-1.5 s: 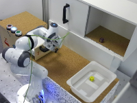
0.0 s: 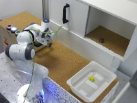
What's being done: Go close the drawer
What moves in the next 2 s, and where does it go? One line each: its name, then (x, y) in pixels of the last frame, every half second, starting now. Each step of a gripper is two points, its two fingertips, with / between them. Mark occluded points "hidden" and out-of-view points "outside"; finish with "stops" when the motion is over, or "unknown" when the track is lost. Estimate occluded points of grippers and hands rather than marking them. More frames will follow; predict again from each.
wooden drawer with black handle: (38, 42) (37, 41) (36, 39) stops
gripper: (46, 40)/(44, 39) (42, 37)/(40, 37) (44, 35)/(38, 33) (51, 36)/(44, 33) (59, 39)/(52, 35)

